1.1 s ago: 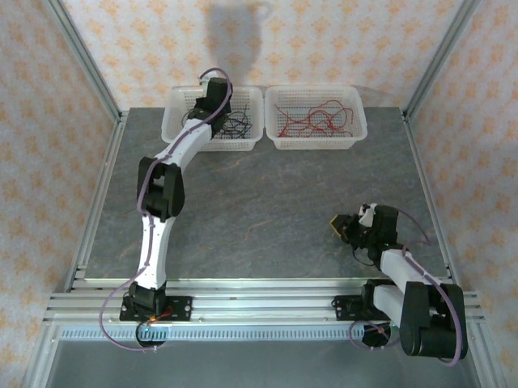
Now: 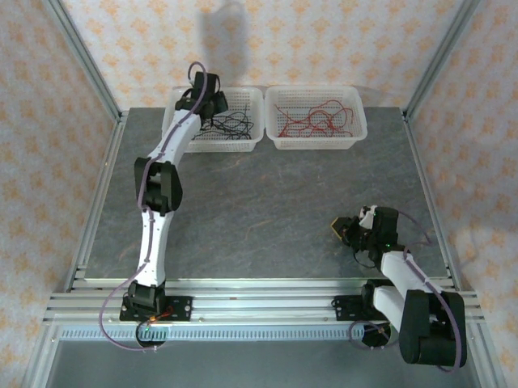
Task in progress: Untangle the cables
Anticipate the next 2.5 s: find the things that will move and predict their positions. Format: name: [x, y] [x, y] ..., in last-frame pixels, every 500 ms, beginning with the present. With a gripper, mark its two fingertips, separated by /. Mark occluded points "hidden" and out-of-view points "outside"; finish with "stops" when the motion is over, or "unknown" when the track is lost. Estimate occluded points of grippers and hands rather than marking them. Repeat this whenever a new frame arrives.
robot's left gripper: [204, 106]/[218, 101] [176, 97]/[198, 90] [130, 173]/[159, 160] [135, 204]/[164, 193] [136, 184]/[164, 174] [143, 181]/[172, 174]
robot's right gripper: [332, 224]/[333, 227] [338, 206]/[341, 209] [364, 182]/[388, 193] [362, 186]/[387, 195] [350, 172]/[376, 178] [350, 174]/[377, 179]

